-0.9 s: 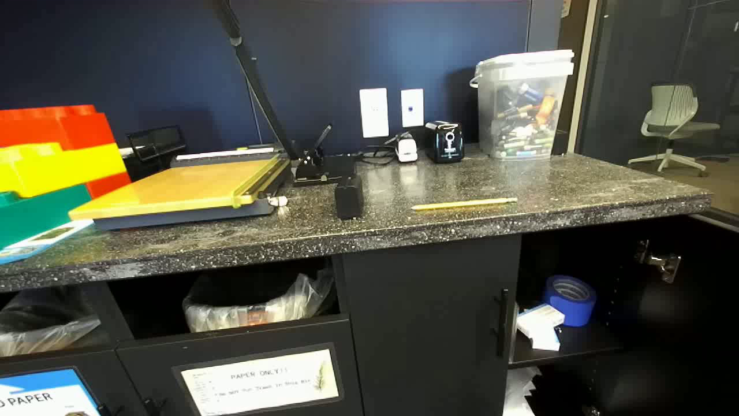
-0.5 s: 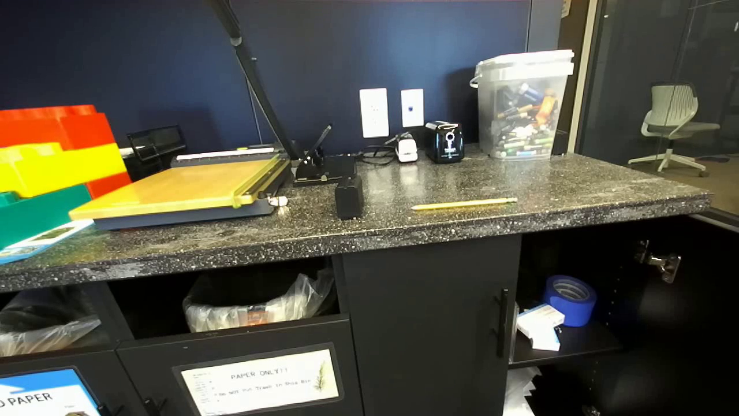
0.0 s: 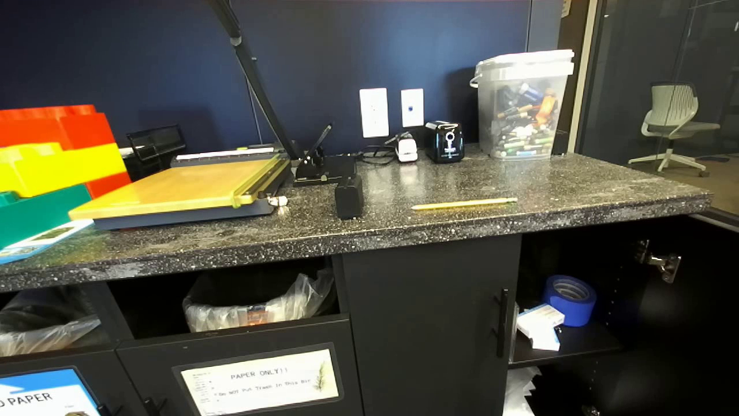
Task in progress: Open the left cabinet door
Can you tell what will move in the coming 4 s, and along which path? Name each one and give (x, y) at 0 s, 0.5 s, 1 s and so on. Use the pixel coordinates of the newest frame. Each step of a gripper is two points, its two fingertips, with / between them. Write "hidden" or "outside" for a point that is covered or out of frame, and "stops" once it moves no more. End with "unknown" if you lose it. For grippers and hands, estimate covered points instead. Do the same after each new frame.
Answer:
gripper: outside (678, 237)/(553, 217) (626, 321)/(536, 301) (572, 352)/(503, 338) (542, 349)/(485, 337) (540, 331)/(490, 322) (510, 324)/(489, 321) (510, 328)/(502, 327) (509, 330)/(501, 328)

